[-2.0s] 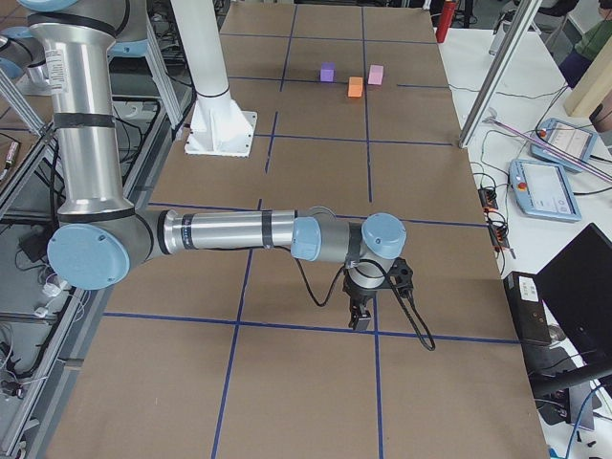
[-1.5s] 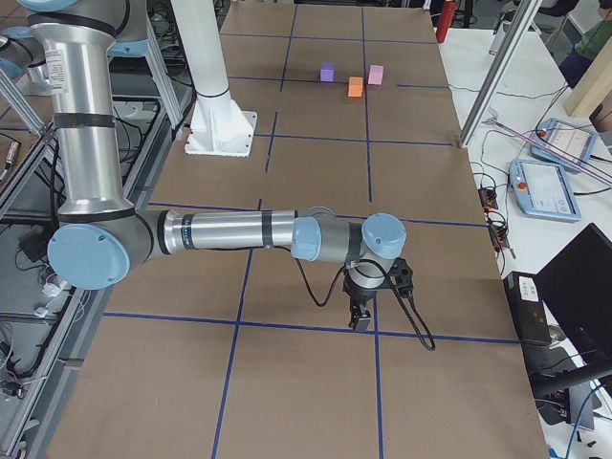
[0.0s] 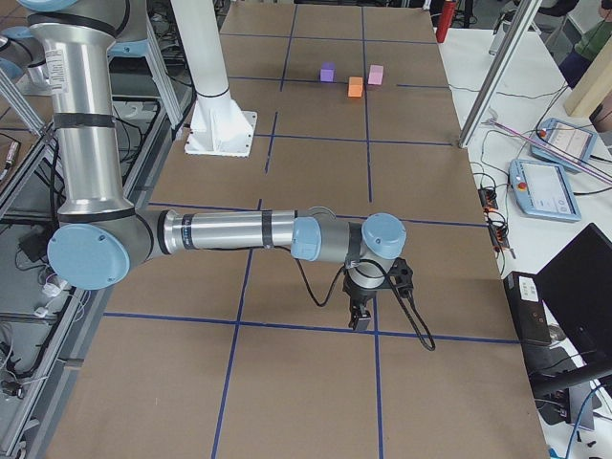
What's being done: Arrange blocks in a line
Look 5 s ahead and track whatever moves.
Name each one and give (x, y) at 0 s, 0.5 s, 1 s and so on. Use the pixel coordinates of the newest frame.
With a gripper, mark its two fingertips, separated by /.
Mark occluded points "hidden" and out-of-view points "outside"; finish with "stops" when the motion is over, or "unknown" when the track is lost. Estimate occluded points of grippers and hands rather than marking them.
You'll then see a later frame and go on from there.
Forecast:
robot's left gripper: (337, 1)/(335, 7) (347, 5)/(343, 11) (355, 24)/(351, 30) (356, 53)/(351, 59) (356, 75)/(351, 82) (353, 81)/(349, 88) (352, 80)/(349, 89) (350, 82)/(349, 91) (350, 86)/(349, 94) (350, 88)/(350, 95) (354, 80)/(354, 86)

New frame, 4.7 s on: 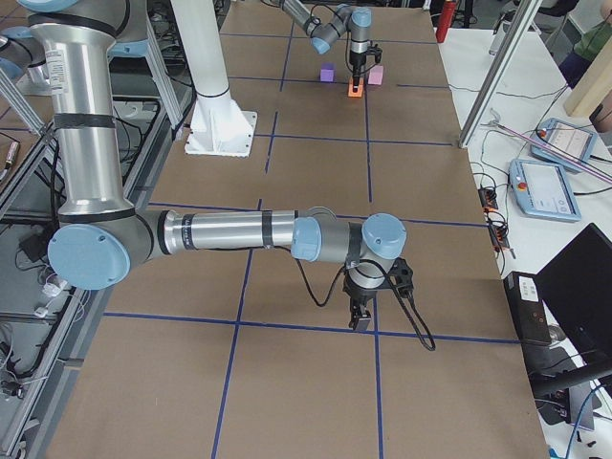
orange block: (356, 87) (356, 70) (348, 61) (350, 62) (353, 66) (353, 68) (354, 70) stops
robot's left gripper: (351, 87)/(351, 94) (351, 72)/(351, 78) (342, 62)/(341, 68) (347, 65)/(346, 71) (348, 67)/(347, 73) (350, 69)/(349, 76) stops

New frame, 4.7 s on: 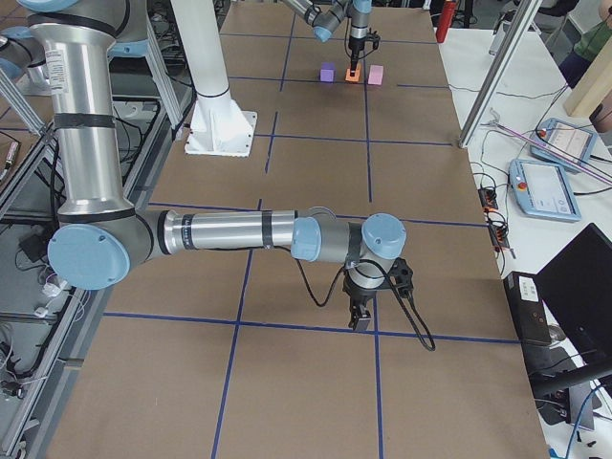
robot's left gripper: (348, 74)/(347, 80) (348, 74)/(347, 80) (348, 71)/(347, 80) (349, 70)/(347, 79) (351, 67)/(350, 76) (355, 59)/(354, 67) (360, 41)/(358, 49) (363, 15)/(359, 24) (361, 7)/(357, 13) (360, 3)/(356, 8) outside/(355, 3)

